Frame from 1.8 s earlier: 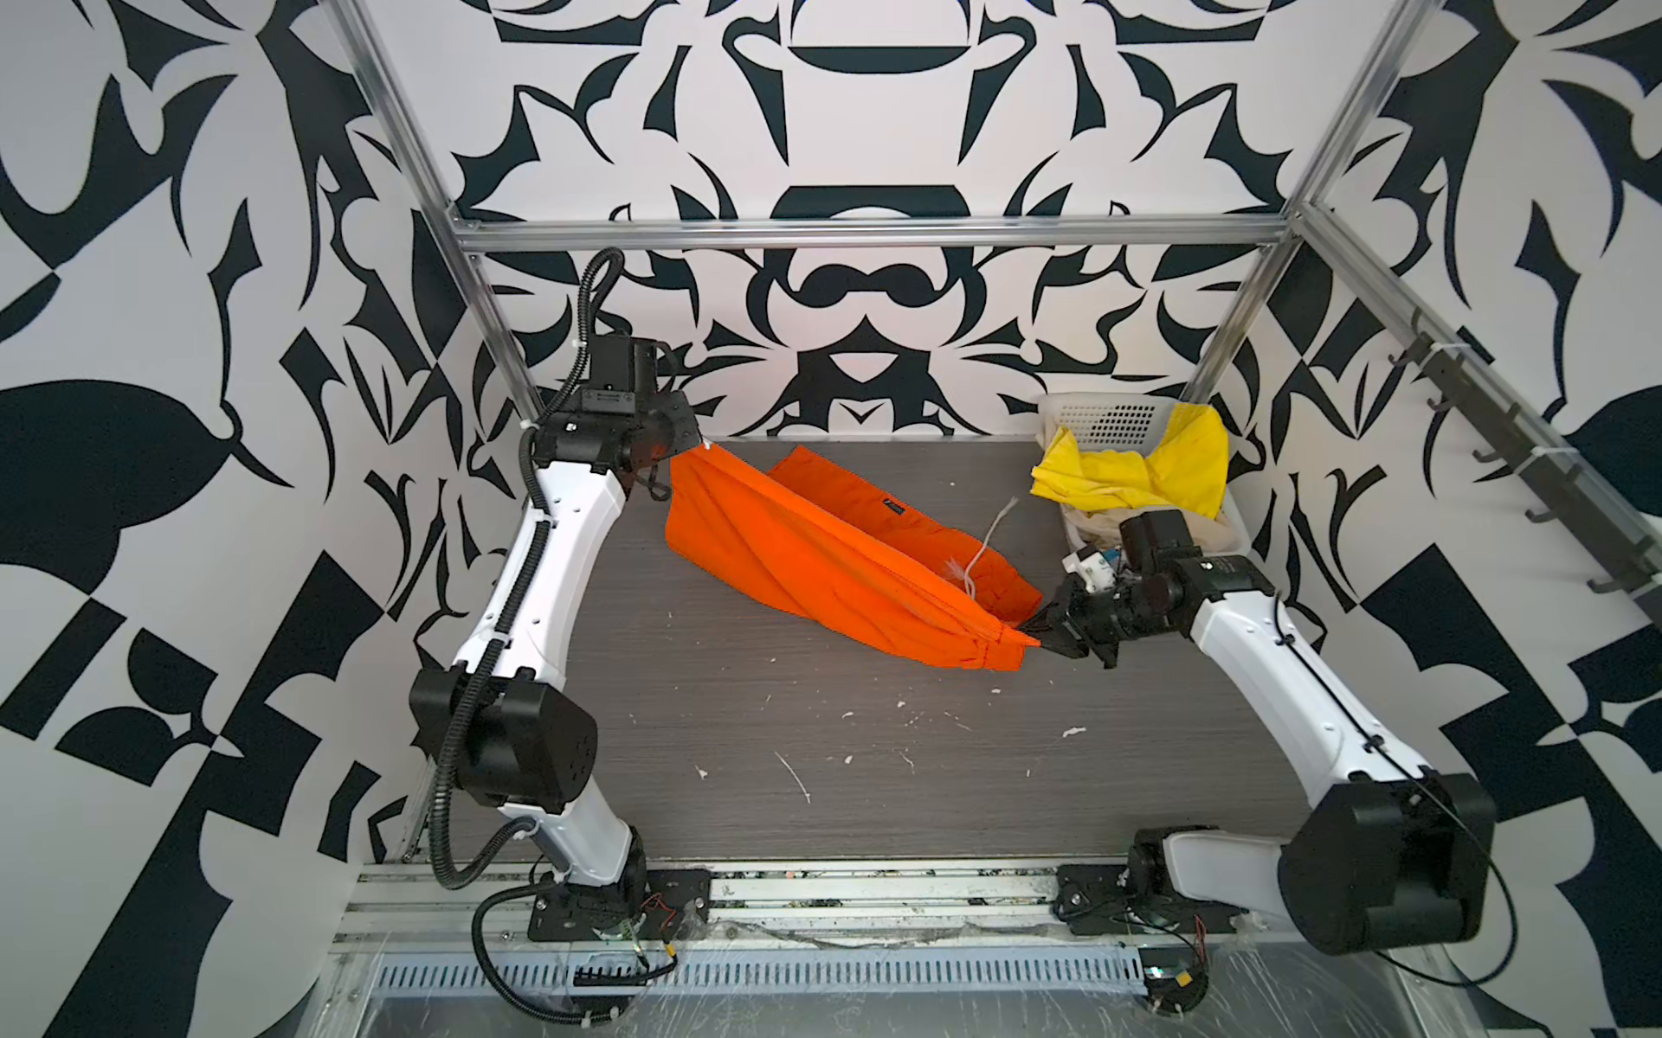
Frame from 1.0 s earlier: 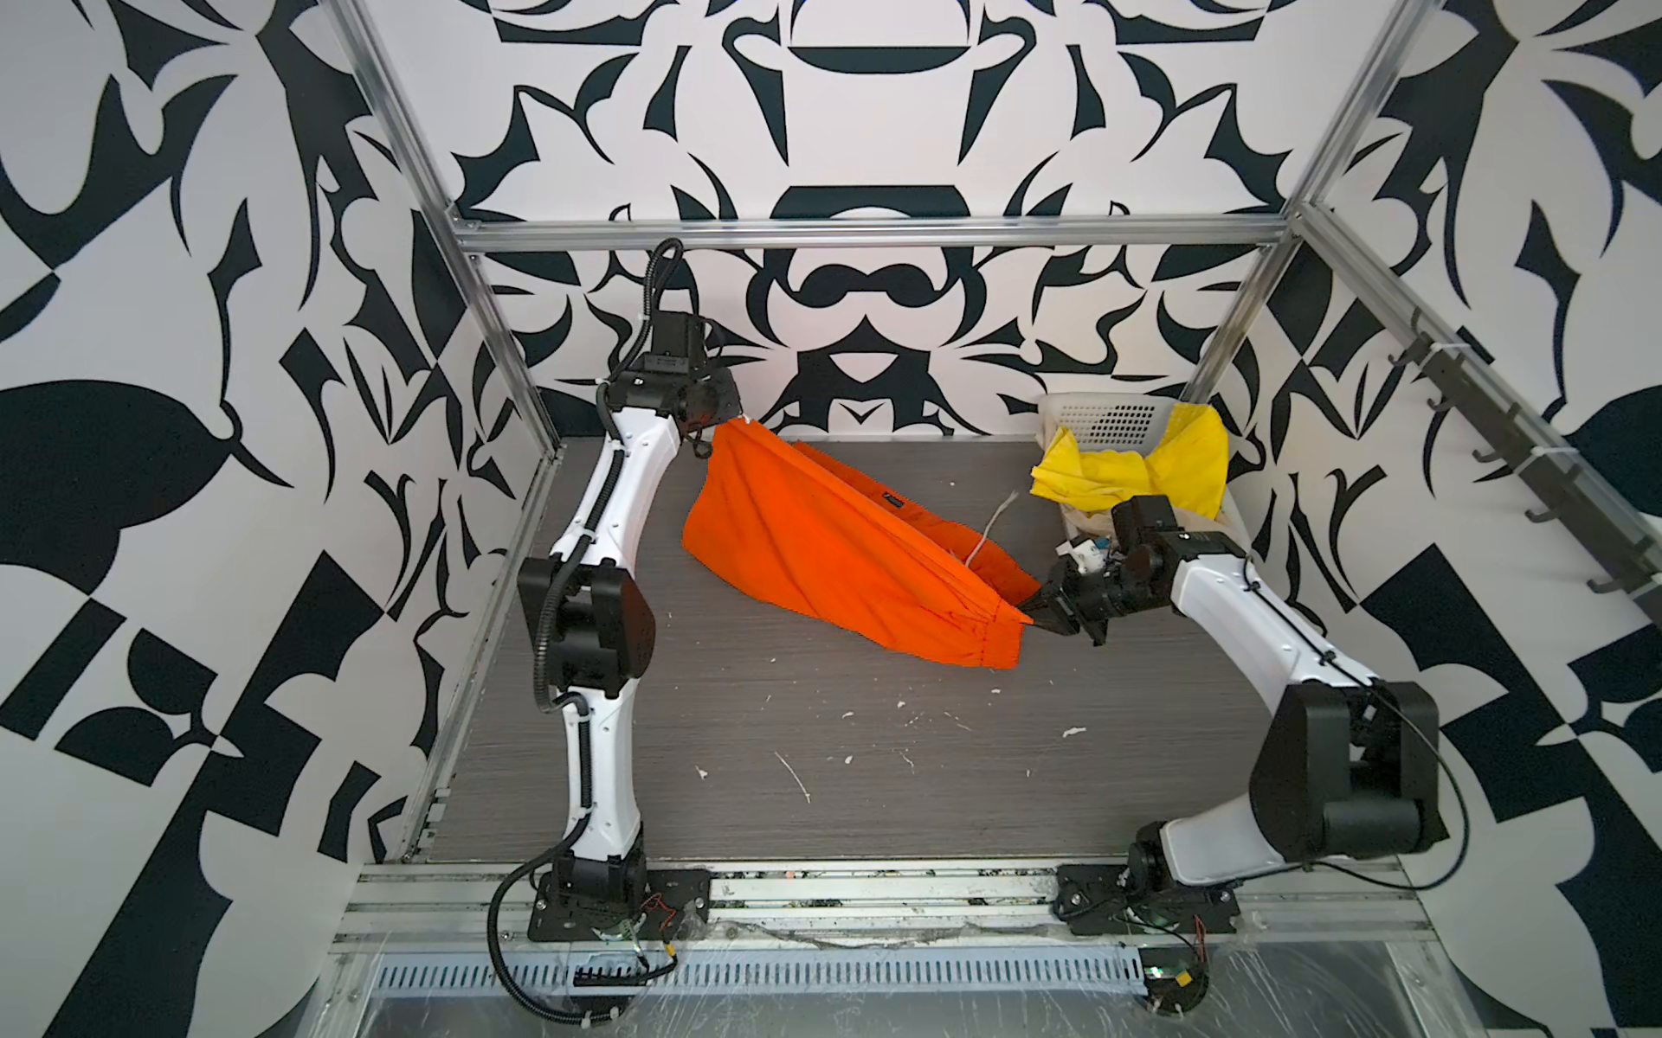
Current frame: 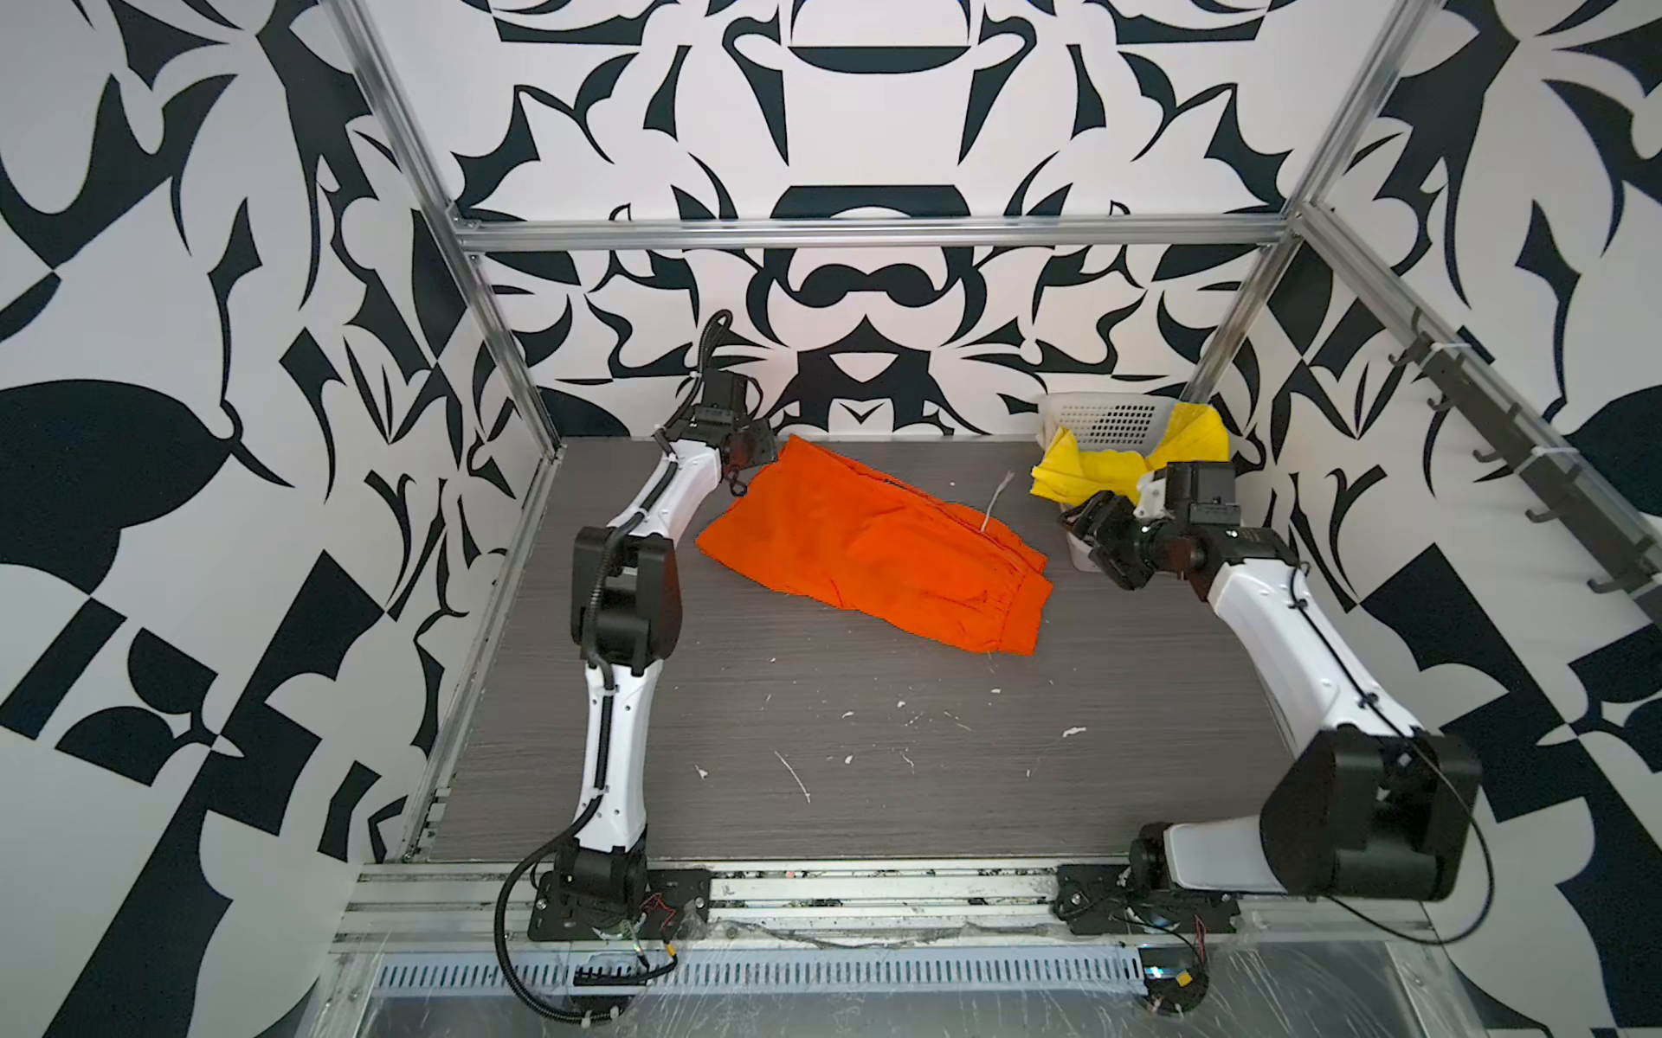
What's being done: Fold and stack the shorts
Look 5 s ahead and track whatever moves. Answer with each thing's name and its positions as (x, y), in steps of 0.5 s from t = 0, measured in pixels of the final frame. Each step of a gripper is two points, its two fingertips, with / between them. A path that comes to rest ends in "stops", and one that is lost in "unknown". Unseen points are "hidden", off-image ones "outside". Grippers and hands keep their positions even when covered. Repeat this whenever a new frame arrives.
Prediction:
orange shorts: (875, 545) (877, 556) (877, 575) (875, 619) (873, 654) stops
robot's left gripper: (739, 450)/(771, 442) (764, 522)/(790, 511) (730, 613)/(757, 598) (716, 600)/(753, 590) (824, 523)/(842, 538) (887, 570)/(889, 598) (893, 577)/(893, 589) (891, 588)/(891, 593) (893, 587)/(893, 591) (889, 575)/(890, 580) (876, 534)/(889, 557)
robot's right gripper: (1058, 520)/(1087, 553) (948, 576)/(982, 592) (953, 641)/(985, 655) (996, 616)/(1041, 625) (1048, 645)/(1084, 676) (1040, 658)/(1058, 677) (1047, 665)/(1049, 666) (1040, 646)/(1057, 663) (1035, 645)/(1037, 647) (1049, 594)/(1049, 594) (1043, 588)/(1043, 589)

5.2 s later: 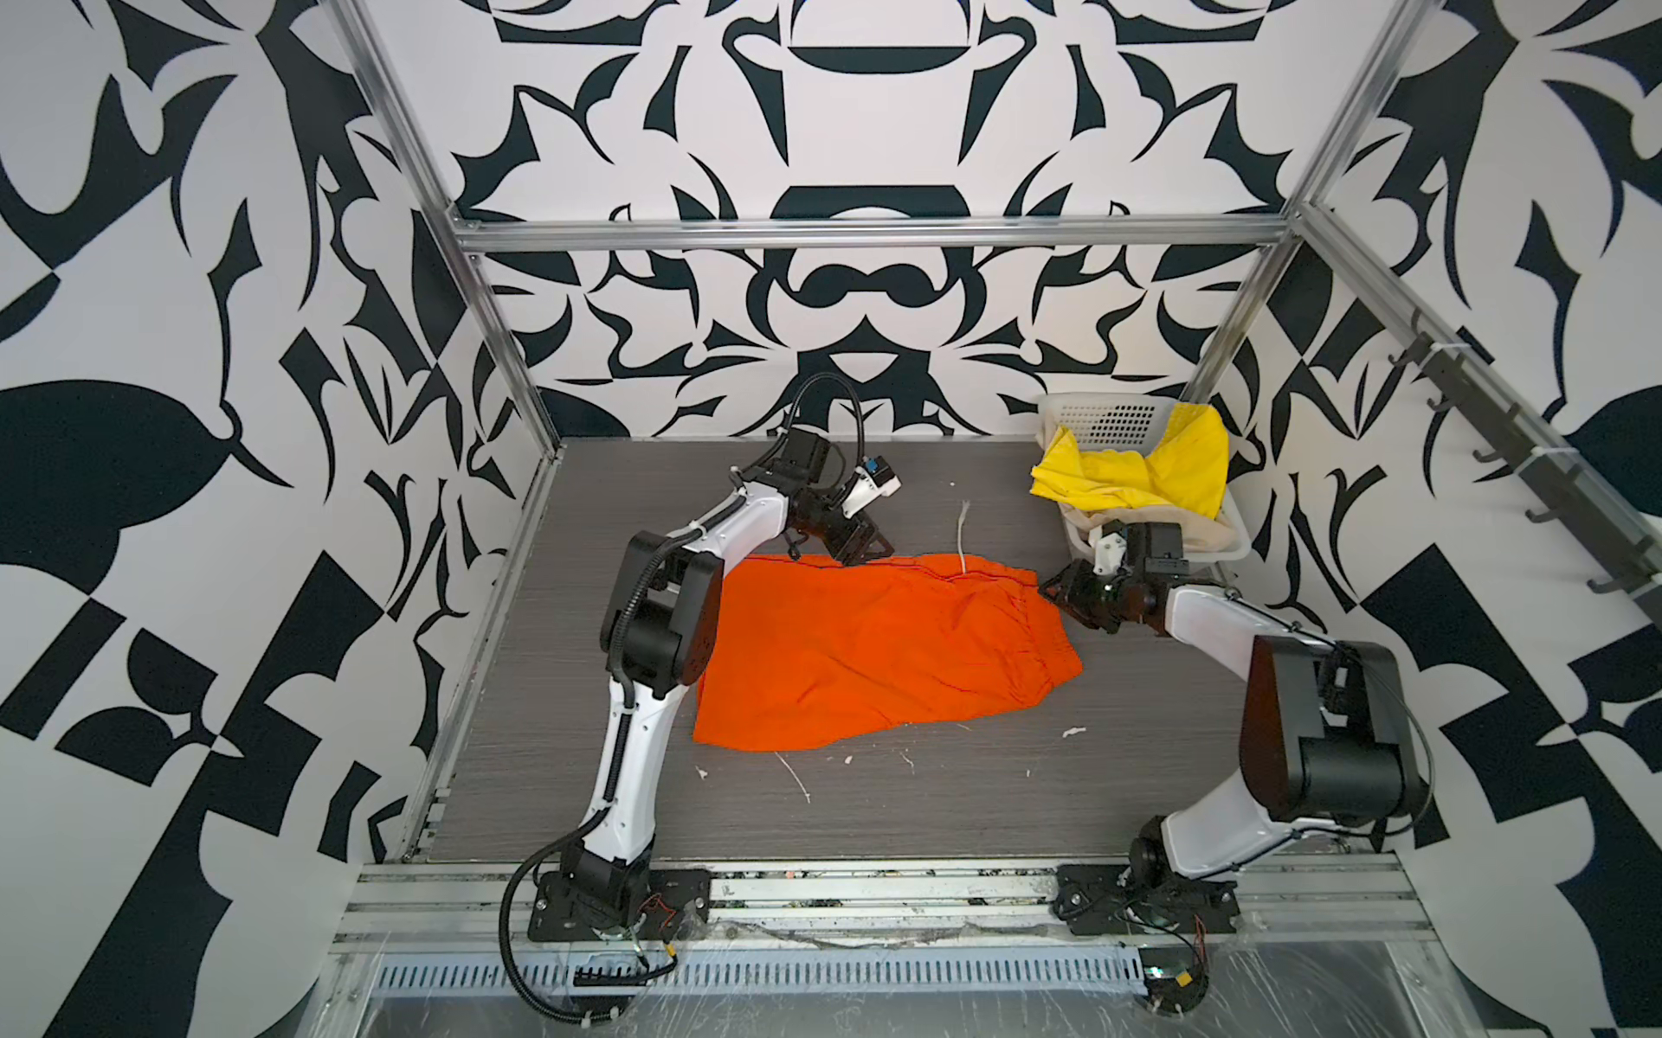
orange shorts: (878, 649) (878, 649) (878, 649) (878, 649) (865, 644) (863, 645) (889, 648) (945, 631) (966, 633) (938, 644) (936, 651)
robot's left gripper: (879, 531)/(894, 554) (1017, 605)/(1027, 654) (1038, 649)/(1048, 699) (1036, 661)/(1043, 692) (1012, 673)/(1015, 684) (1010, 650)/(1021, 677) (950, 610)/(971, 636) (907, 636)/(931, 664) (839, 613)/(871, 618) (820, 650)/(845, 643) (797, 624)/(828, 614)
robot's right gripper: (1038, 588)/(1052, 598) (1085, 581)/(1109, 602) (1098, 617)/(1119, 644) (1087, 620)/(1111, 655) (1056, 619)/(1073, 663) (1005, 637)/(1013, 654) (1039, 606)/(1042, 608) (1075, 556)/(1080, 558) (1050, 542)/(1056, 541) (963, 572)/(968, 570) (871, 612)/(909, 603)

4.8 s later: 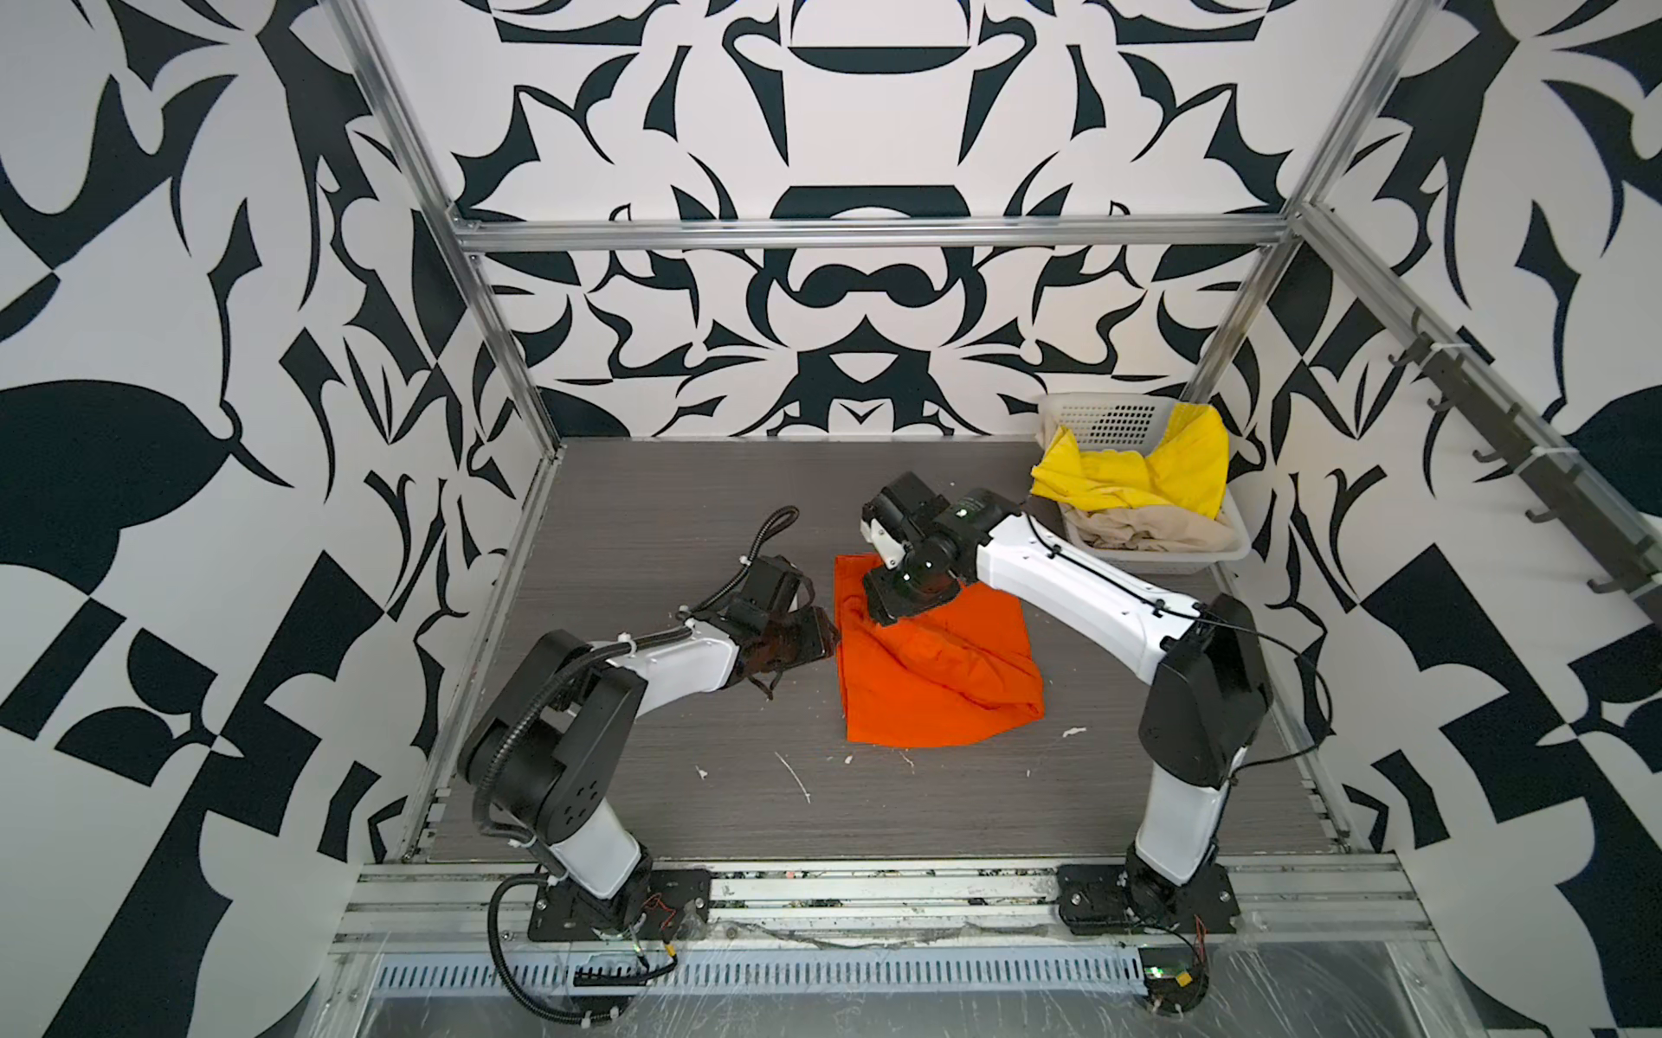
orange shorts: (935, 651) (937, 650) (900, 635) (788, 590) (696, 551) (677, 546) (658, 541) (638, 532) stops
robot's left gripper: (810, 644)/(837, 635) (836, 605)/(866, 598) (864, 646)/(894, 644) (730, 569)/(759, 564) (617, 552)/(650, 540) (646, 538)/(696, 533) (633, 522)/(680, 516) (612, 503)/(665, 492) (719, 473)/(781, 473) (717, 531)/(775, 527) (718, 530)/(777, 525)
robot's right gripper: (874, 611)/(909, 597) (969, 573)/(1006, 581) (1000, 612)/(1036, 625) (1005, 610)/(1041, 623) (1008, 613)/(1044, 626) (1005, 609)/(1040, 622) (1006, 608)/(1041, 621) (1012, 584)/(1048, 597) (1108, 476)/(1164, 483) (1043, 488)/(1101, 477) (1060, 463)/(1066, 461)

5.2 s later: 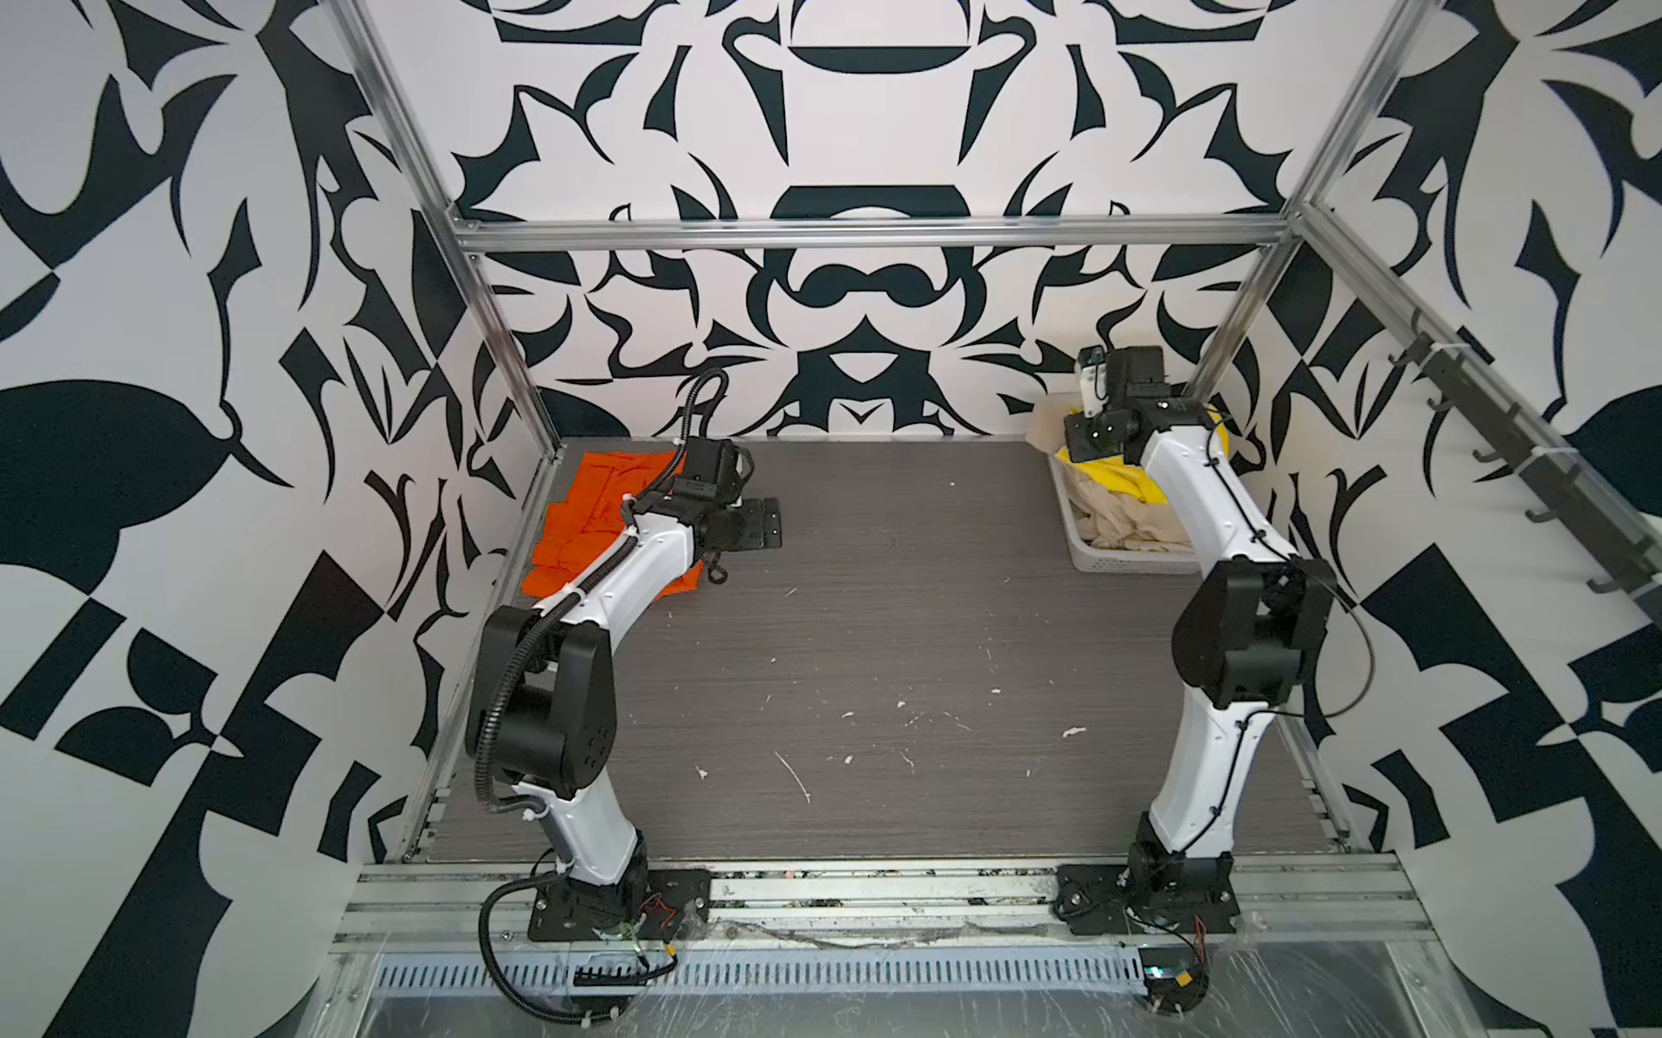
yellow shorts: (1148, 457) (1137, 405) (1137, 387) (1105, 382) (963, 529) (901, 605) (893, 615) (893, 615) (893, 597) (935, 592) (935, 592)
robot's left gripper: (719, 530)/(777, 525) (722, 526)/(779, 520) (725, 515)/(782, 509) (759, 494)/(810, 501) (726, 490)/(785, 494) (709, 514)/(770, 513) (706, 576)/(765, 570) (706, 592)/(764, 581) (711, 589)/(768, 579) (818, 611)/(855, 650) (905, 695)/(901, 753)
robot's right gripper: (1083, 433)/(1084, 432) (1173, 313)/(1174, 313) (1174, 280)/(1175, 280) (1249, 156)/(1250, 156) (1026, 294)/(1026, 294) (941, 506)/(983, 508) (887, 730)/(923, 687) (891, 797)/(926, 754) (914, 722)/(915, 721) (1055, 660)/(1055, 661) (1049, 701)/(1049, 701)

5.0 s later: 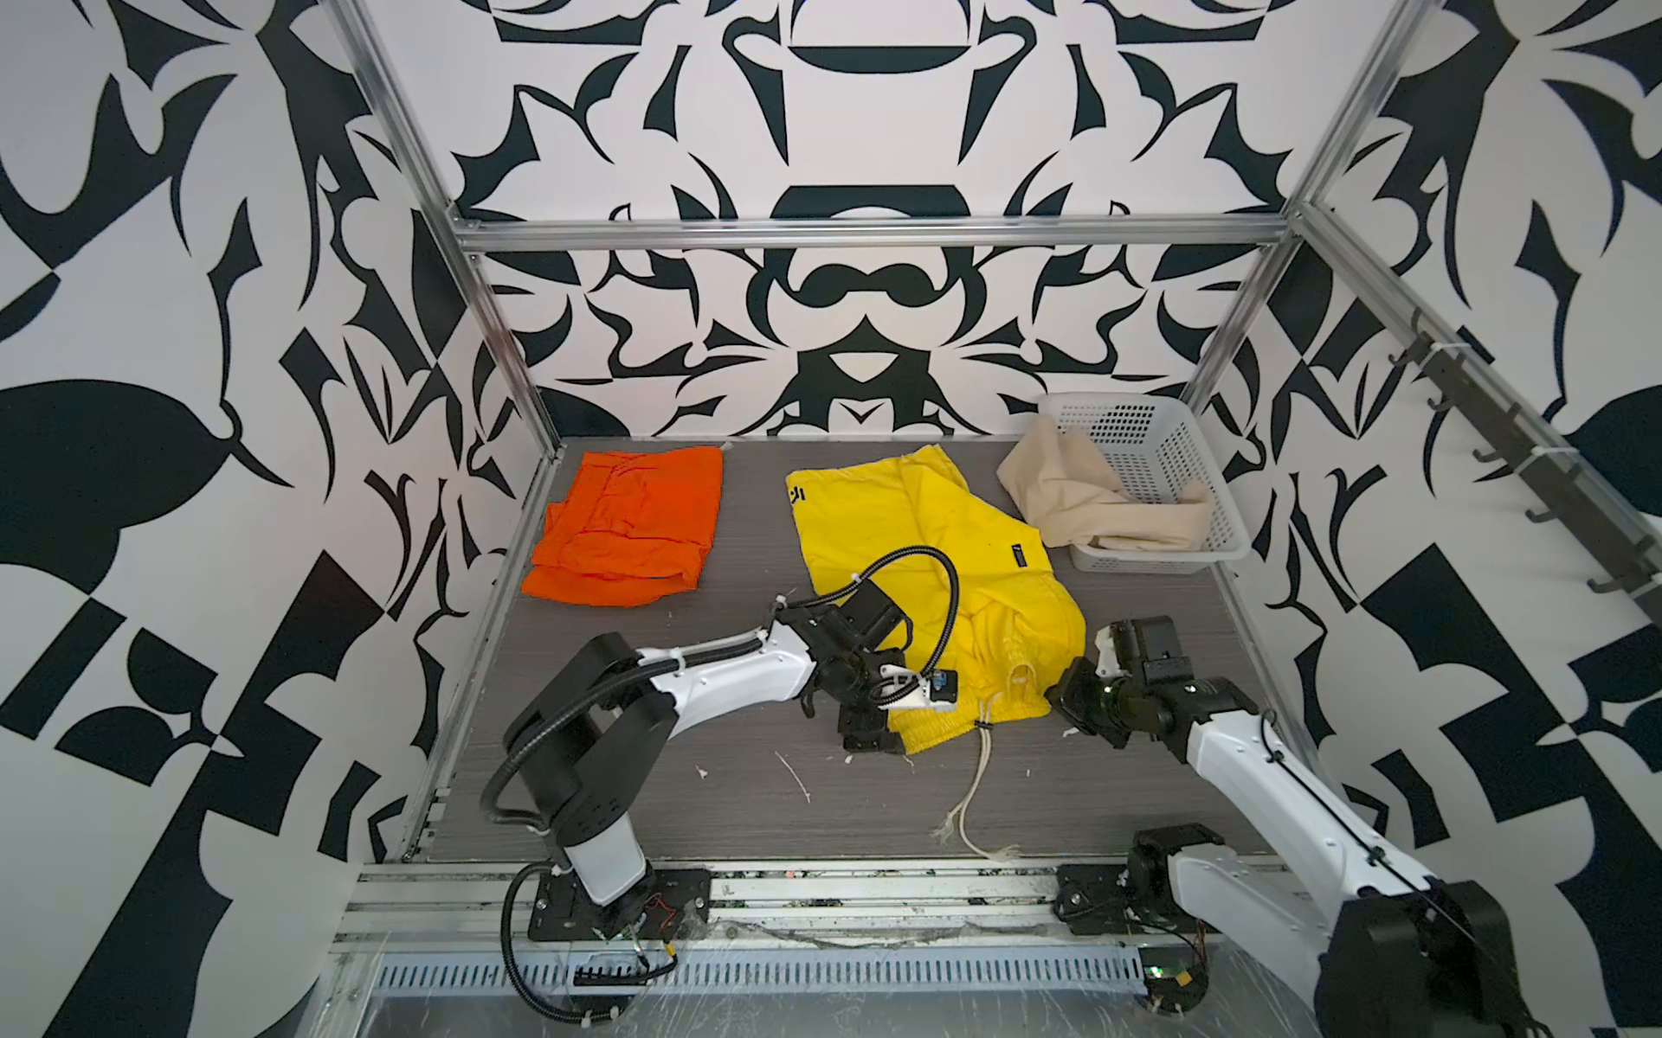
yellow shorts: (935, 592) (905, 588) (876, 585) (847, 581) (869, 598) (879, 607) stops
robot's left gripper: (905, 695)/(901, 753) (916, 711)/(911, 745) (887, 705)/(889, 722) (896, 693)/(903, 710) (984, 721)/(994, 740) (1010, 713)/(1020, 733) (987, 697)/(1003, 721) (960, 698)/(980, 739) (977, 696)/(987, 719) (991, 694)/(997, 707) (979, 693)/(990, 720)
robot's right gripper: (1049, 701)/(1049, 701) (1050, 690)/(1051, 690) (1004, 619)/(1004, 620) (954, 511)/(976, 523) (1033, 653)/(1067, 682) (1006, 689)/(1031, 740) (999, 701)/(1014, 736) (1005, 708)/(1008, 714) (1006, 672)/(1007, 676) (978, 671)/(992, 700) (986, 686)/(989, 692)

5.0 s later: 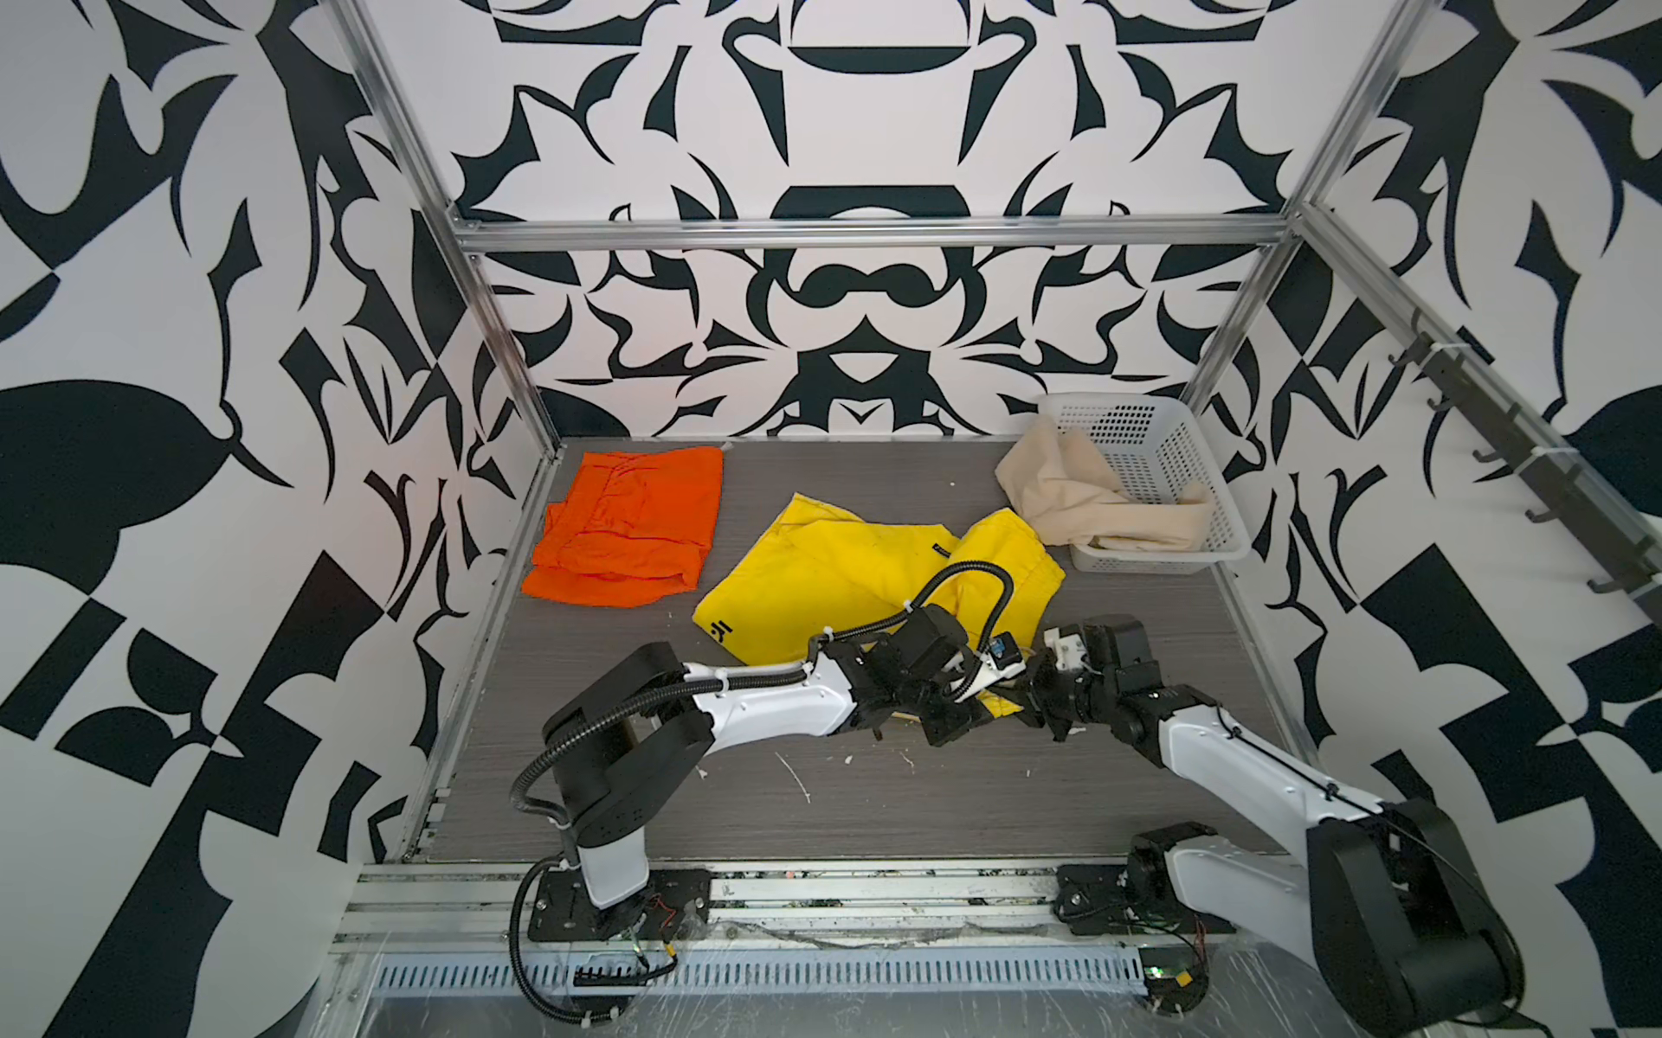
yellow shorts: (880, 605) (902, 621) (904, 623) (907, 621) (909, 608) (903, 583) (884, 551) (857, 517) (844, 506) (849, 553) (863, 610)
robot's left gripper: (979, 693)/(990, 720) (775, 603)/(804, 597) (702, 653)/(725, 633) (712, 645)/(730, 628) (719, 625)/(720, 624) (634, 518)/(636, 517) (539, 466)/(541, 465) (534, 422)/(537, 422) (527, 313)/(529, 313) (592, 535)/(593, 535) (618, 626)/(620, 625)
robot's right gripper: (986, 686)/(989, 692) (1010, 704)/(1012, 707) (1012, 706)/(1014, 709) (1013, 706)/(1015, 709) (1017, 696)/(1019, 699) (1030, 547)/(1033, 548) (1062, 481)/(1063, 482) (1034, 411)/(1036, 412) (955, 310)/(957, 312) (968, 543)/(969, 544) (982, 742)/(984, 744)

